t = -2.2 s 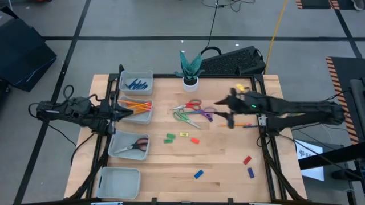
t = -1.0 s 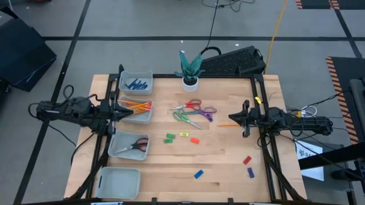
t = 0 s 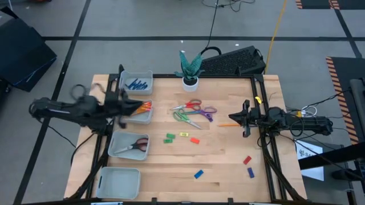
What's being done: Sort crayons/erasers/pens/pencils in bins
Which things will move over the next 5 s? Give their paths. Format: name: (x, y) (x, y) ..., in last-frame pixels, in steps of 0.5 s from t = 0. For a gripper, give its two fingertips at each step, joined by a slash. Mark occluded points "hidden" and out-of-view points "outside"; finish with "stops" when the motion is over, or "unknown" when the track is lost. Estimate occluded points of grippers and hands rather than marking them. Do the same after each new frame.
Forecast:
red-handled scissors: (188, 105) (188, 105) (188, 105) (187, 105) (187, 104) (187, 104) hidden hidden hidden (181, 107) (180, 109)
green-handled scissors: (185, 119) (185, 119) (185, 119) (185, 119) (186, 118) (186, 118) (186, 122) (186, 126) stops
robot's left gripper: (145, 103)/(145, 104) (178, 101)/(179, 102) (186, 103)/(188, 107) (187, 101)/(190, 108) (190, 101)/(192, 107) (194, 107)/(192, 112) (188, 115)/(187, 118) (197, 105)/(196, 110) (193, 107)/(193, 111) (190, 111)/(190, 112) (192, 112)/(192, 112)

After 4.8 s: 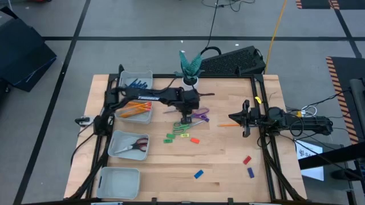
red-handled scissors: (180, 109) (180, 109) (183, 108) (183, 108) (182, 110) (166, 116) (148, 125) (134, 137) (127, 145) (132, 146) (132, 146)
robot's left gripper: (191, 111)/(191, 112) (189, 105)/(189, 107) (186, 99)/(188, 103) (189, 101)/(191, 104) (184, 105)/(185, 106) (184, 104)/(184, 104) (149, 118)/(149, 118) (121, 134)/(121, 134) (131, 140)/(131, 141) (138, 135)/(141, 140) (169, 111)/(173, 115)

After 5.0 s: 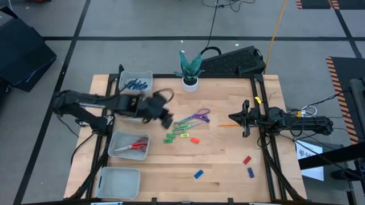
purple-handled scissors: (195, 116) (195, 116) (195, 116) (195, 116) (194, 115) (191, 114) (172, 119) (150, 126) (139, 132) (135, 137) (132, 142)
robot's left gripper: (169, 111)/(173, 115) (198, 97)/(204, 103) (204, 102)/(208, 108) (197, 106)/(201, 110) (195, 110)/(198, 113) (194, 108)/(195, 108) (201, 101)/(202, 102) (163, 111)/(163, 111) (129, 133)/(129, 134) (134, 134)/(134, 135) (131, 135)/(134, 139)

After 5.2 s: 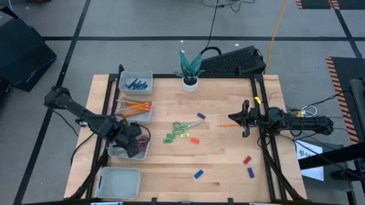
green-handled scissors: (186, 126) (186, 126) (186, 126) (186, 127) (186, 128) (174, 135) (134, 147) (125, 147) (124, 146) stops
robot's left gripper: (135, 137)/(138, 143) (164, 132)/(167, 138) (174, 124)/(179, 132) (174, 118)/(175, 124) (176, 121)/(176, 122) (171, 125)/(172, 126) (121, 141)/(121, 142) (110, 140)/(110, 141) (109, 139)/(109, 142) (124, 141)/(124, 145) (165, 146)/(166, 150)

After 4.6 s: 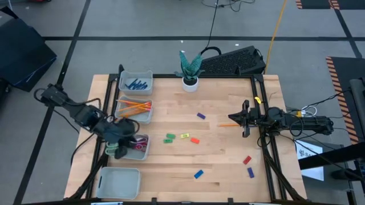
green eraser: (168, 141) (168, 141) (168, 141) (168, 141) (168, 141) hidden hidden (151, 157) (131, 170) hidden hidden
robot's left gripper: (136, 142)/(136, 146) (167, 144)/(168, 149) (166, 139)/(166, 143) (166, 135)/(167, 143) (165, 136)/(165, 144) (167, 138)/(167, 142) (167, 140)/(167, 142) (160, 149)/(160, 150) (120, 178)/(119, 180) (116, 187)/(115, 190) (119, 184)/(117, 190)

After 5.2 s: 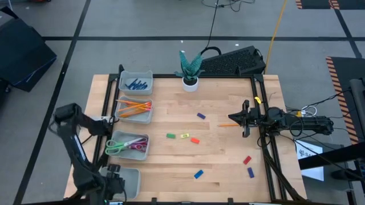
green eraser: (171, 136) hidden hidden hidden hidden (157, 150) hidden hidden hidden (129, 188) (129, 188)
robot's left gripper: (119, 184)/(116, 193) (169, 146)/(168, 155) (175, 129)/(173, 138) (170, 133)/(168, 139) (170, 138)/(170, 139) (143, 152)/(143, 155) (117, 173)/(117, 176) (123, 190)/(122, 192) (127, 185)/(126, 194) (174, 157)/(175, 166) (188, 131)/(188, 142)

